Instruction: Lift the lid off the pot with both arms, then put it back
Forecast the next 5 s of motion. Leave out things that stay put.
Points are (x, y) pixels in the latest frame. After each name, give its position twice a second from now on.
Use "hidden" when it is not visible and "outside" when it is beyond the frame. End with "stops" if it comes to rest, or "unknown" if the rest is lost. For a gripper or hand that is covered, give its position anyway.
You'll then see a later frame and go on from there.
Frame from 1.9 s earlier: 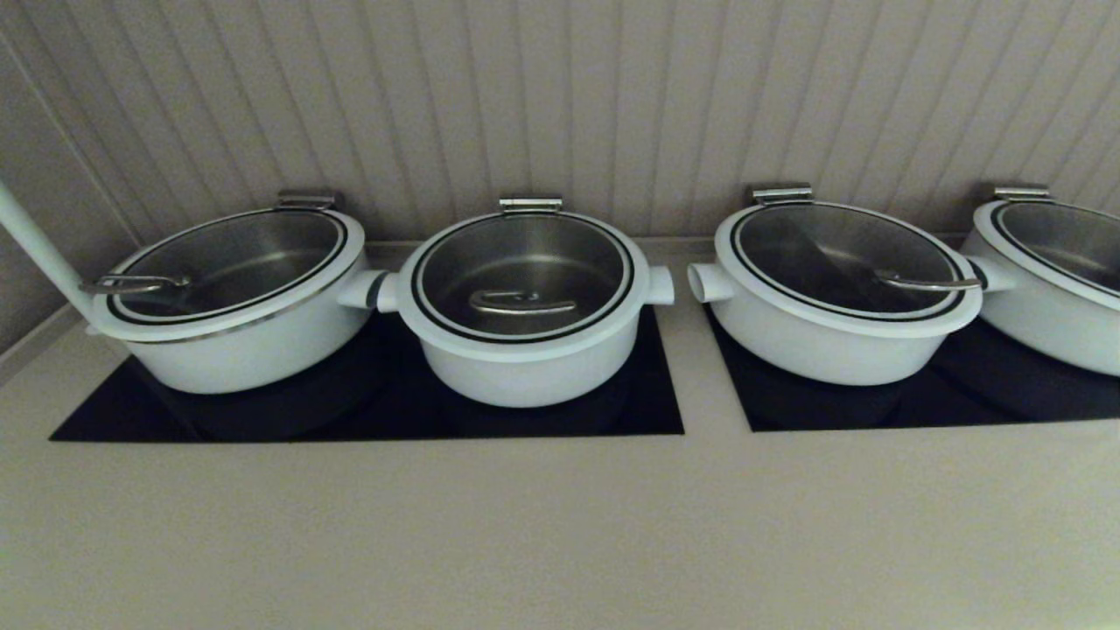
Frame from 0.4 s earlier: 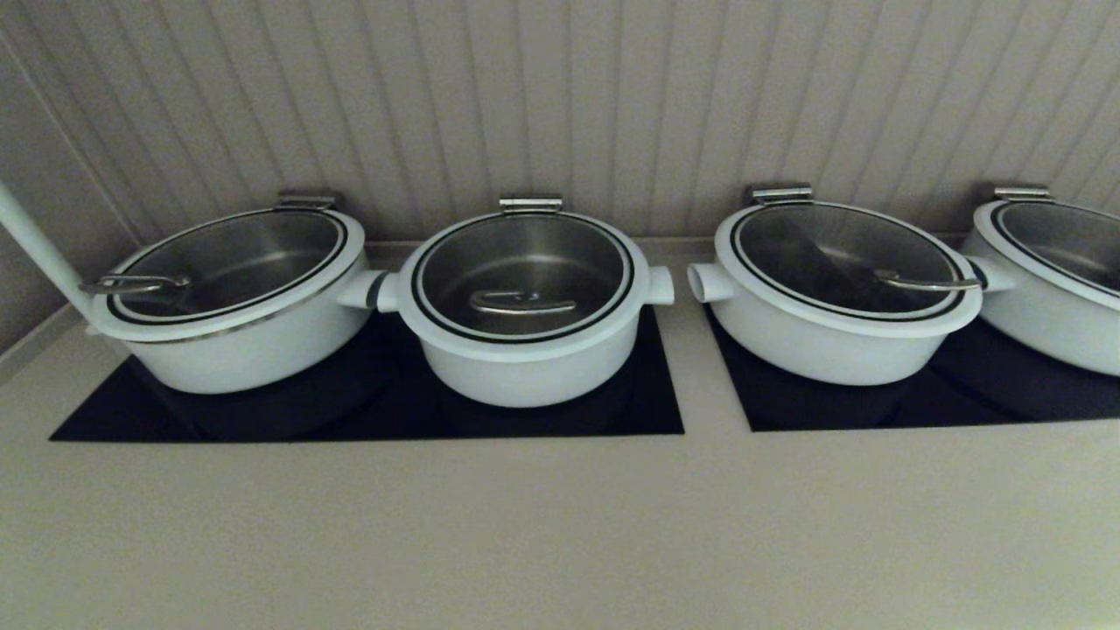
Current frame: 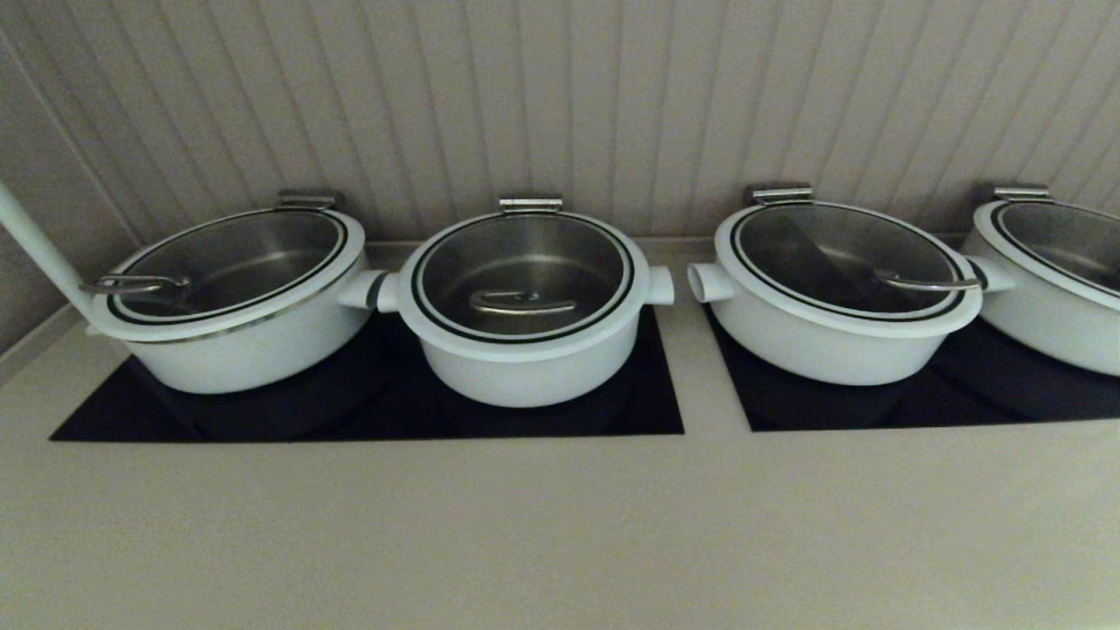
robot's left gripper: outside (18, 483) (275, 398) (388, 393) (413, 395) (414, 393) (416, 385) (431, 371) (463, 337) (483, 324) (485, 333)

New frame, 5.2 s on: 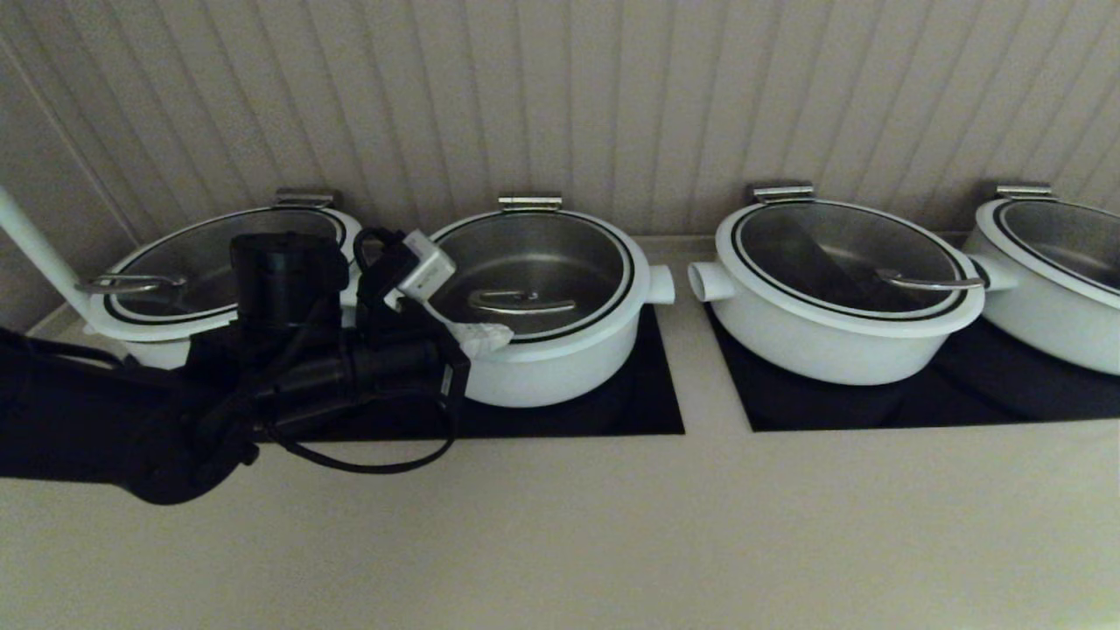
glass pot lid with white rim and metal handle: (523, 282) (523, 280) (523, 278) (523, 273) (522, 264) (522, 254) stops
robot's left gripper: (486, 335) (489, 322) (489, 306) (490, 285) (491, 261) (491, 240) stops
robot's right gripper: outside outside outside outside outside outside outside outside (1079, 467) (874, 391) (758, 380)

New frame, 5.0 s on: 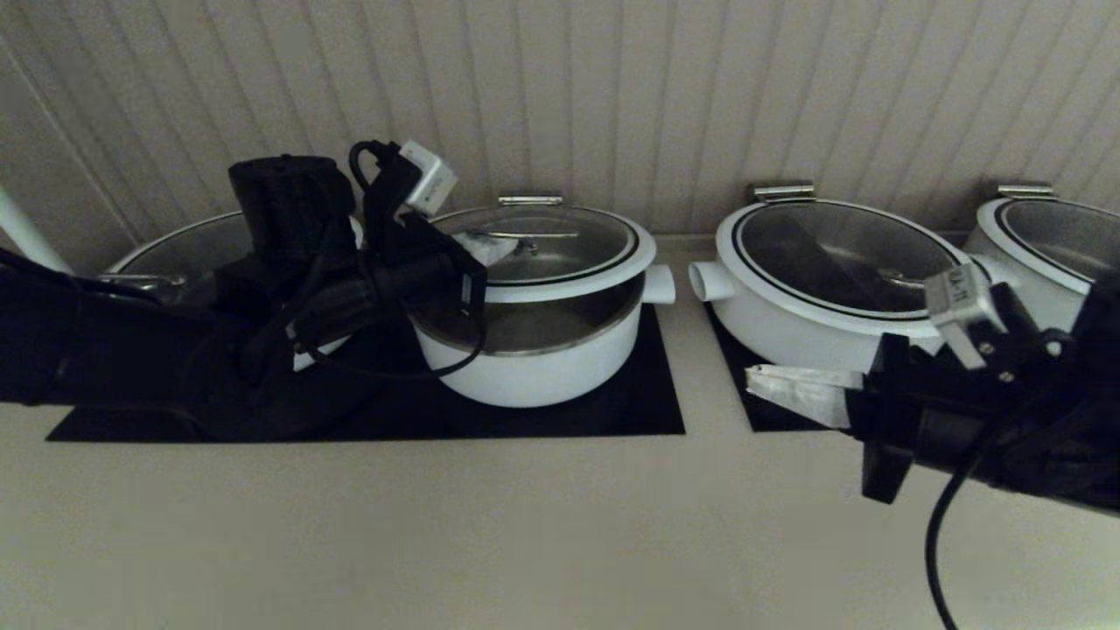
robot's left gripper: (490, 241) (490, 240) (489, 239) (488, 235) (483, 251) (452, 247) (421, 240) (392, 277) (383, 347) (416, 348) (442, 321)
robot's right gripper: (758, 380) (675, 346) (629, 329) (611, 298) (599, 264) (596, 267) (594, 266) (596, 260) stops

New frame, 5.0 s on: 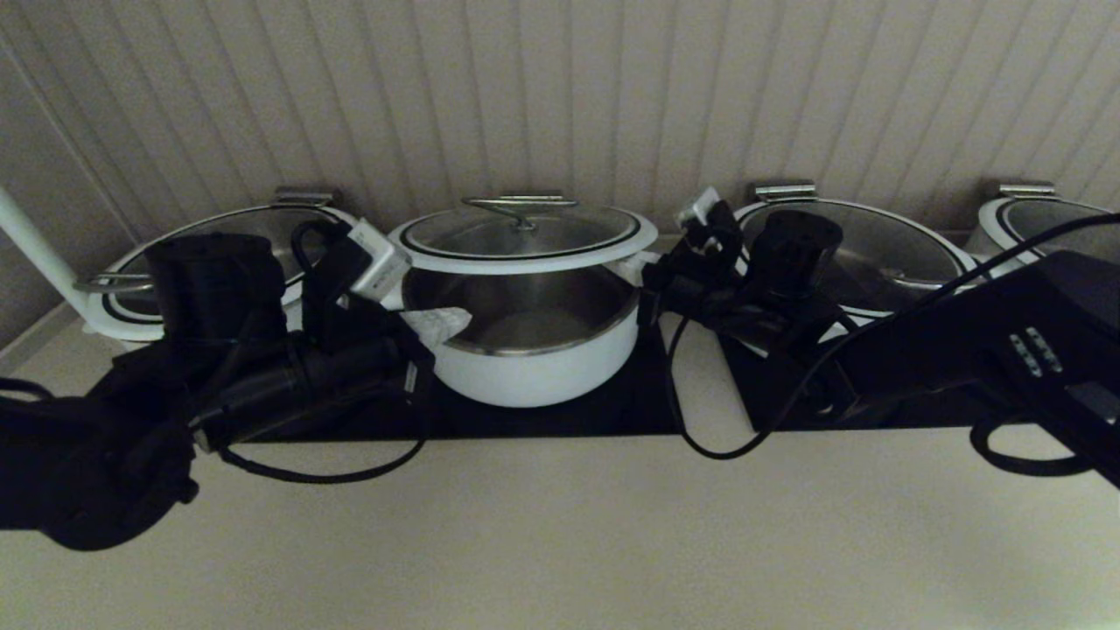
glass pot lid with white rim and metal handle: (520, 238) (520, 238) (520, 239) (520, 240) (520, 236) (518, 235) (518, 229) (518, 226) (516, 208) (516, 201) (515, 186)
robot's left gripper: (442, 321) (452, 283) (456, 281) (456, 279) (453, 276) (450, 272) (447, 267) (448, 265) (453, 234) (453, 224) (435, 192)
robot's right gripper: (599, 254) (601, 253) (620, 275) (690, 284) (871, 282) (1044, 442) outside outside stops

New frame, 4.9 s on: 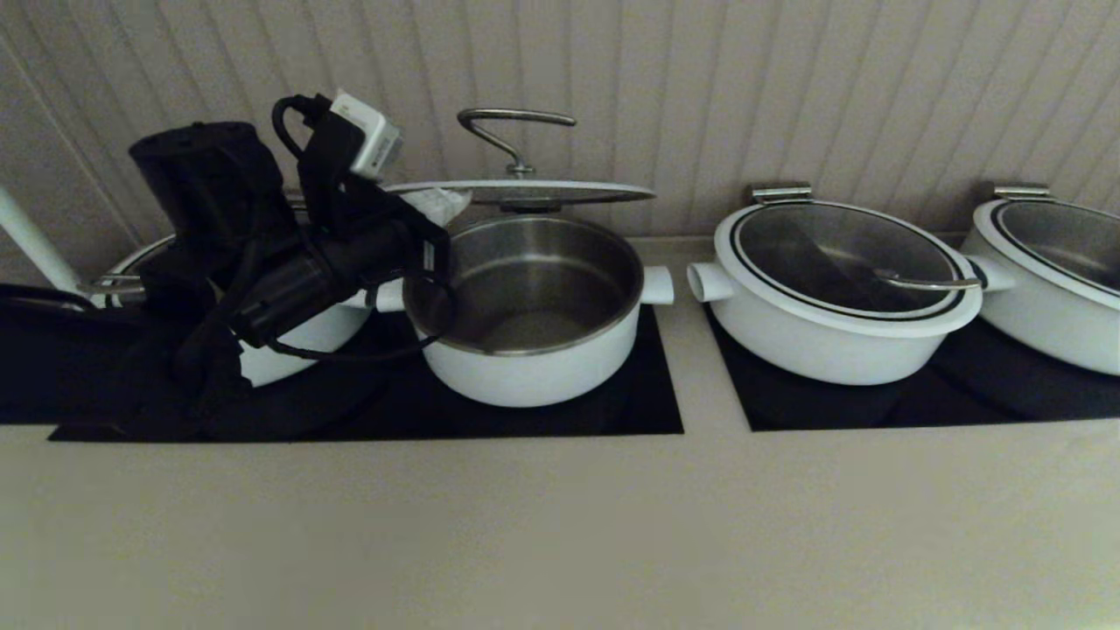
glass pot lid with white rim and metal handle: (515, 187) (515, 182) (516, 182) (516, 160) (516, 149) (516, 137) (516, 124) (516, 119) (515, 125) stops
robot's left gripper: (440, 197) (433, 189) (439, 188) (438, 151) (440, 132) (443, 114) (446, 82) (444, 74) (438, 77) (424, 96) (405, 94)

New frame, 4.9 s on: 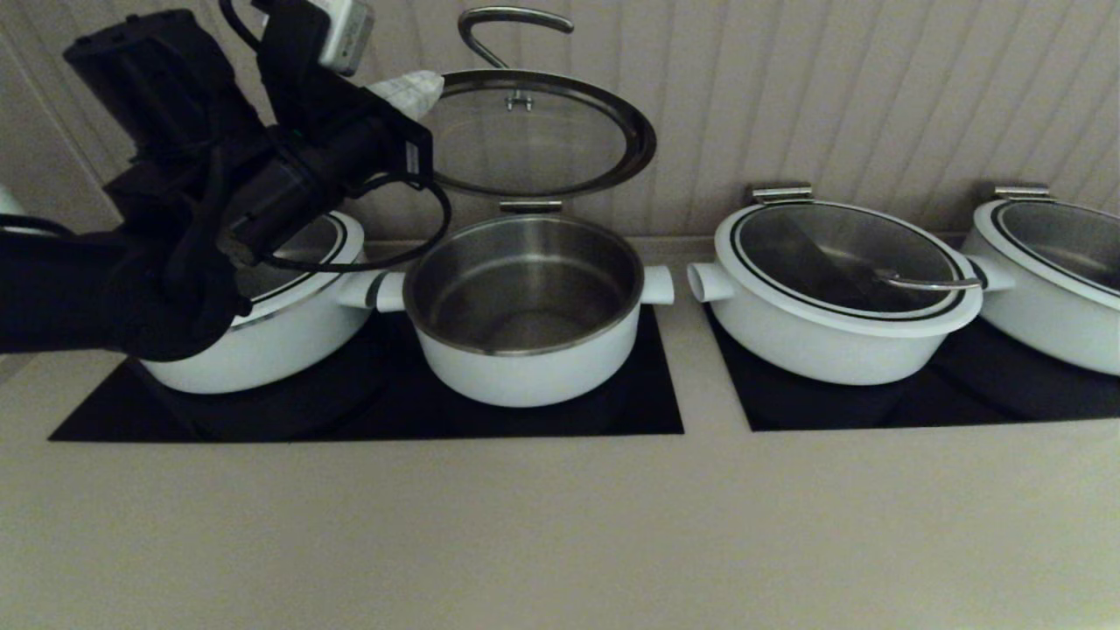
robot's left gripper: (411, 90) (370, 100) (304, 83) (304, 28) (330, 28) (349, 25) (367, 47) (374, 77) (372, 89) (378, 110) (377, 128)

